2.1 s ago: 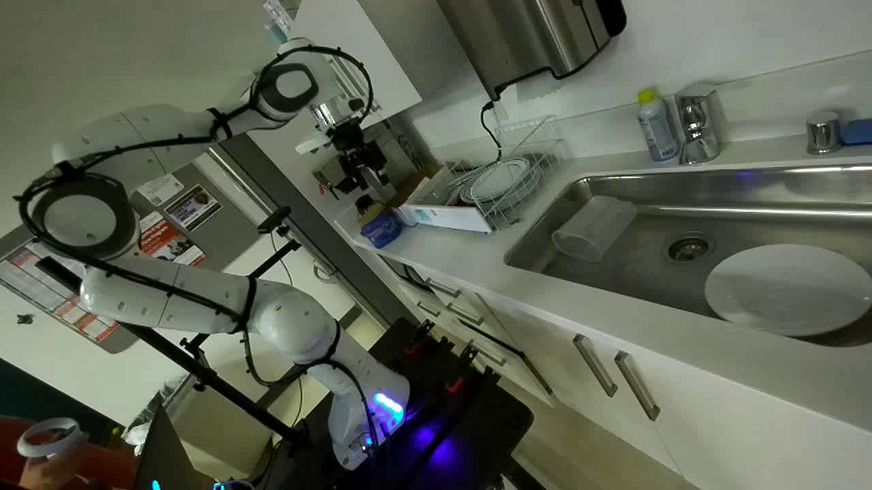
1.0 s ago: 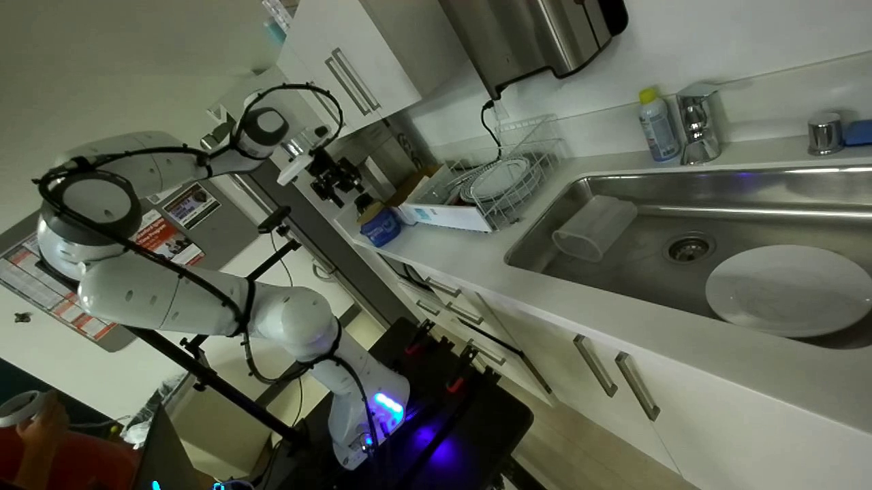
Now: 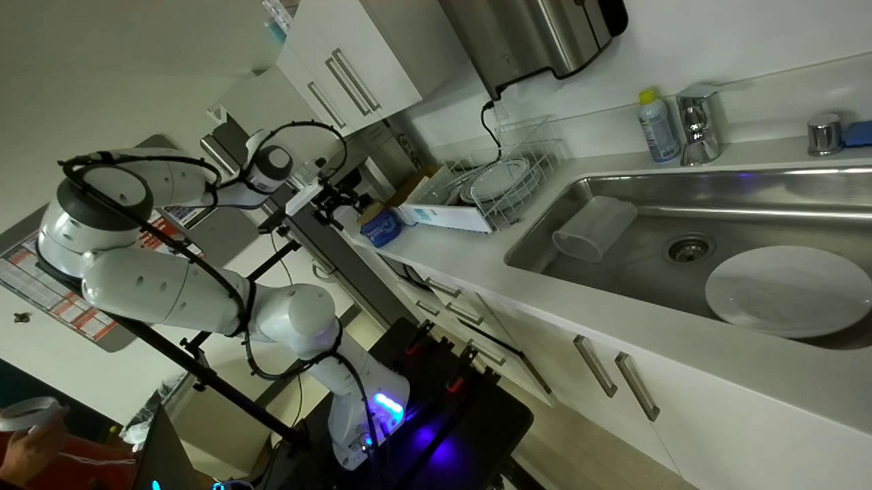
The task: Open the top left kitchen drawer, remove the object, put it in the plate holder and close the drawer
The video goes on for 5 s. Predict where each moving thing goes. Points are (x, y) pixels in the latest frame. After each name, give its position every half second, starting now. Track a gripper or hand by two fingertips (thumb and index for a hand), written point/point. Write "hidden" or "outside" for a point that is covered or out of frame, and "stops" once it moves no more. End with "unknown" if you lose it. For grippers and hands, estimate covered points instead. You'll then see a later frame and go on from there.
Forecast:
white VR controller: (30, 419) (25, 450) (32, 464) (34, 444) (29, 424) (38, 442) (46, 459) (46, 452) (40, 429) (57, 445) (82, 452)
human hand: (45, 419)/(64, 412) (38, 450)/(56, 444) (43, 465)/(62, 459) (43, 447)/(64, 441) (40, 426)/(61, 418) (47, 444)/(67, 438) (54, 463)/(73, 458) (54, 456)/(73, 451) (47, 432)/(69, 426) (62, 449)/(83, 443) (87, 456)/(108, 451)
gripper: (362, 213)/(344, 228) (353, 230)/(337, 250) (364, 243)/(353, 266) (370, 253)/(359, 276) (367, 253)/(359, 277) (351, 266)/(347, 291) (361, 263)/(363, 287) (381, 280)/(382, 303) (385, 281)/(385, 304) (390, 282)/(397, 304) (399, 286)/(408, 305)

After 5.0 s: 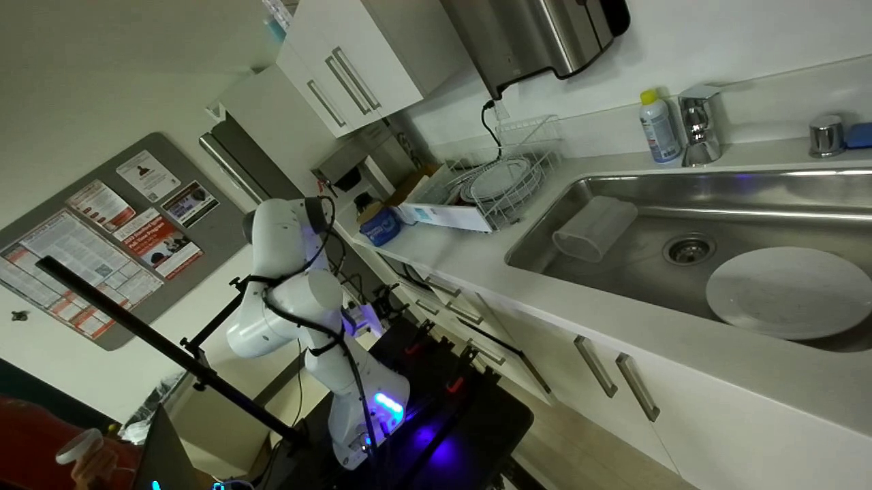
white VR controller: (82, 452) (75, 445) (91, 449) (103, 446) (115, 443) (121, 442) (108, 449) (94, 456) (75, 465) (49, 477) (26, 485)
human hand: (87, 456)/(108, 451) (79, 452)/(101, 451) (95, 455)/(116, 452) (107, 452)/(125, 449) (118, 450)/(134, 447) (124, 449)/(140, 446) (113, 455)/(131, 450) (102, 461)/(121, 455) (95, 464)/(116, 457) outside outside
gripper: (399, 286)/(408, 305) (402, 287)/(411, 306) (406, 284)/(416, 302) (413, 286)/(425, 302) (419, 282)/(433, 296) (420, 276)/(435, 289) (423, 280)/(431, 287) (427, 285)/(430, 287) (424, 288)/(427, 291) (411, 302)/(414, 305) (400, 315)/(402, 317)

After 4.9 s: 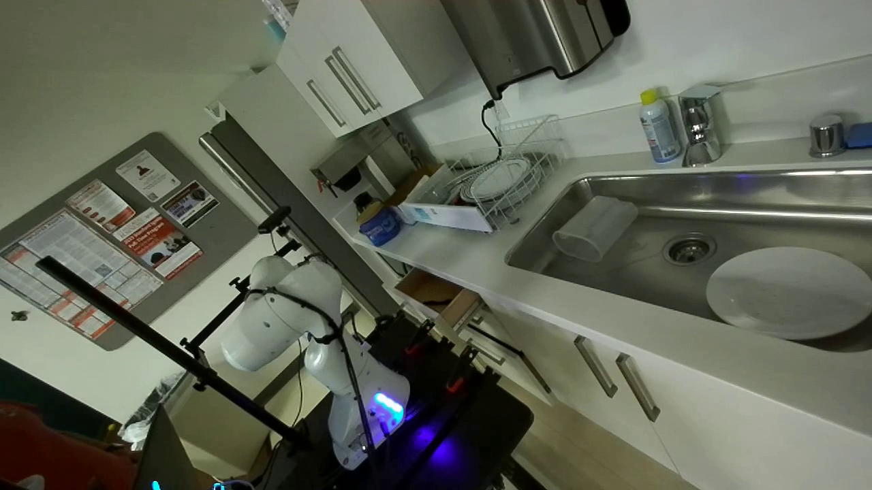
white VR controller: (30, 486) (14, 481) (6, 486) hidden hidden hidden hidden (41, 443) (55, 408) (82, 388) (80, 390)
human hand: outside outside outside outside outside outside outside (44, 452)/(66, 451) (59, 419)/(82, 415) (82, 398)/(107, 397) (76, 398)/(96, 403)
gripper: (402, 312)/(405, 314) (396, 318)/(399, 321) (387, 322)/(396, 332) (367, 320)/(378, 337) (364, 299)/(376, 317) (364, 284)/(376, 303) (365, 277)/(374, 298) (366, 280)/(375, 301) (366, 267)/(374, 287) (362, 249)/(365, 269) (367, 244)/(364, 261)

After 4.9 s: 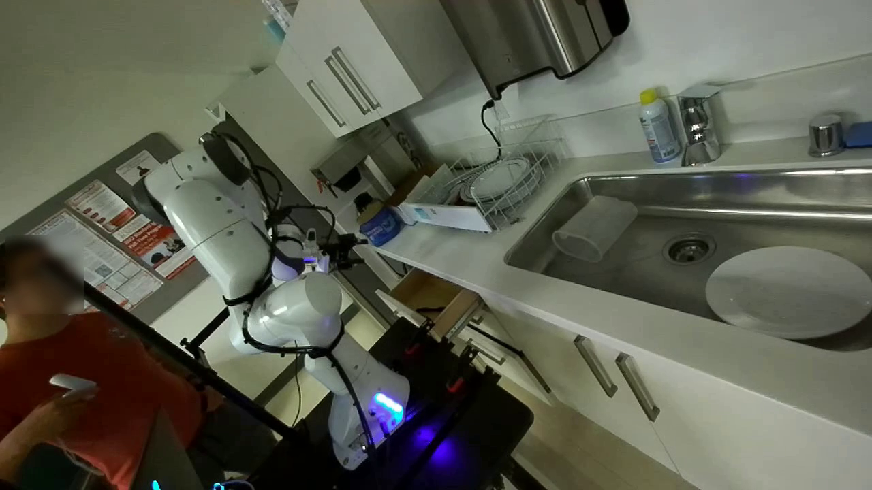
white VR controller: (74, 388) (121, 404) (133, 414) (84, 390) (111, 400) (133, 413) (141, 430) (121, 406) (121, 399) (129, 407) (131, 412)
human hand: (71, 396)/(90, 400) (112, 412)/(132, 422) (122, 419)/(139, 430) (79, 399)/(101, 401) (101, 406)/(120, 417) (120, 416)/(135, 434) (127, 429)/(140, 451) (109, 412)/(122, 428) (109, 409)/(121, 423) (116, 417)/(127, 432) (119, 422)/(131, 436)
gripper: (367, 243)/(364, 261) (374, 242)/(371, 258) (399, 251)/(391, 262) (403, 267)/(390, 275) (403, 274)/(391, 279) (407, 283)/(394, 282) (421, 291)/(409, 286) (427, 302)/(416, 295) (427, 302)/(417, 295) (431, 307)/(423, 299) (438, 314)/(430, 304)

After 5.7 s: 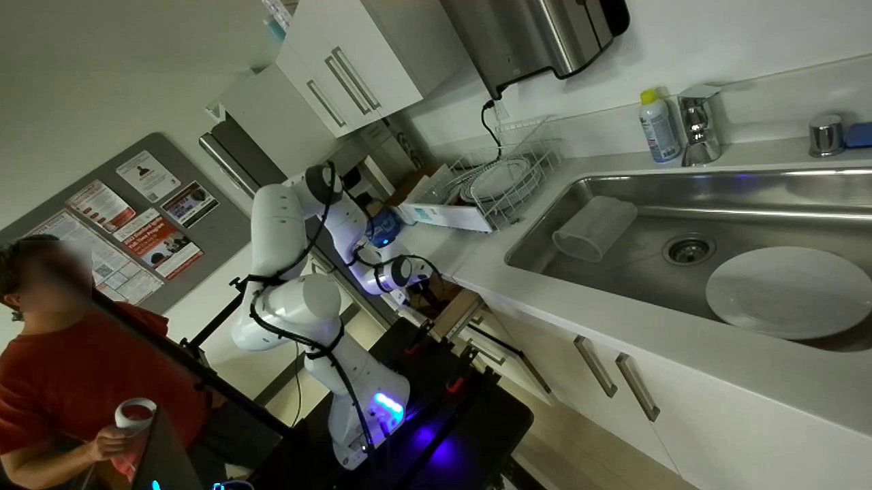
black kitchen utensil: (432, 309) (430, 308) (428, 308) (402, 297) (383, 285) (375, 279) (377, 276) (377, 274) (373, 246) (371, 228) (377, 211)
white VR controller: (134, 418) (106, 399) (78, 380) (69, 355) (70, 328) (69, 322) (64, 357) (84, 411) (83, 367) (95, 403) (115, 420)
human hand: (123, 429)/(135, 442) (95, 410)/(107, 423) (67, 391)/(79, 403) (57, 365)/(71, 373) (60, 338)/(76, 344) (63, 331)/(81, 337) (61, 366)/(79, 369) (80, 423)/(100, 426) (82, 378)/(104, 378) (92, 415)/(111, 417) (112, 432)/(130, 433)
gripper: (441, 310)/(436, 305) (438, 308)/(437, 307) (431, 311)/(430, 310) (405, 304)/(404, 303) (382, 296)/(381, 296) (370, 283)/(369, 283) (369, 274)/(368, 275) (371, 273)/(370, 274) (366, 243)/(365, 244) (358, 215)/(358, 217) (363, 213)/(363, 215)

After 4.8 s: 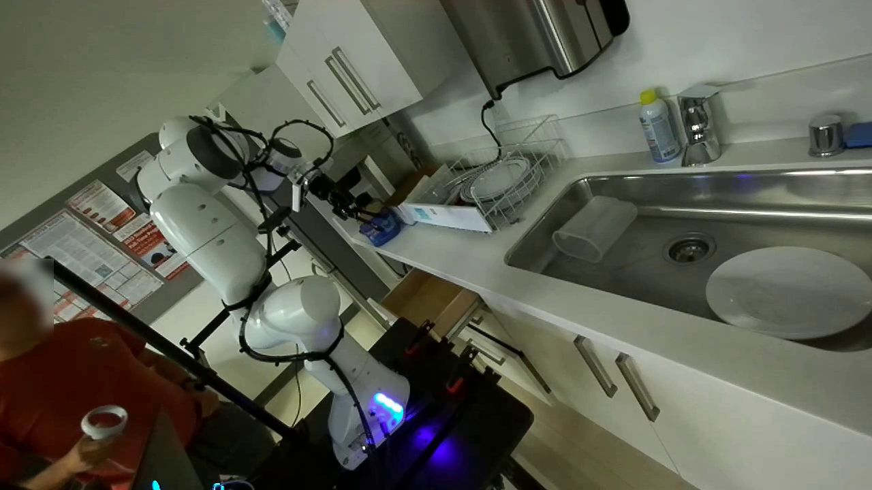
black kitchen utensil: (369, 218) (388, 200) (407, 182) (422, 172) (429, 179) (436, 186) (449, 196) stops
white VR controller: (102, 425) (135, 412) (169, 400) (186, 392) (172, 393) (157, 393) (109, 408) (58, 459) (36, 475) (28, 469) (19, 463)
human hand: (98, 437)/(116, 440) (133, 424)/(152, 423) (168, 410)/(188, 407) (185, 402)/(206, 398) (168, 404)/(187, 402) (151, 405)/(167, 407) (107, 420)/(128, 418) outside outside outside (23, 475)/(45, 471)
gripper: (359, 217)/(359, 218) (378, 200)/(377, 201) (399, 174)/(399, 176) (419, 169)/(419, 171) (433, 169)/(430, 177) (432, 162)/(426, 179) (405, 168)/(396, 184) (378, 177)/(369, 195) (374, 198)/(363, 218) (372, 224)/(360, 245) (369, 229)/(356, 250)

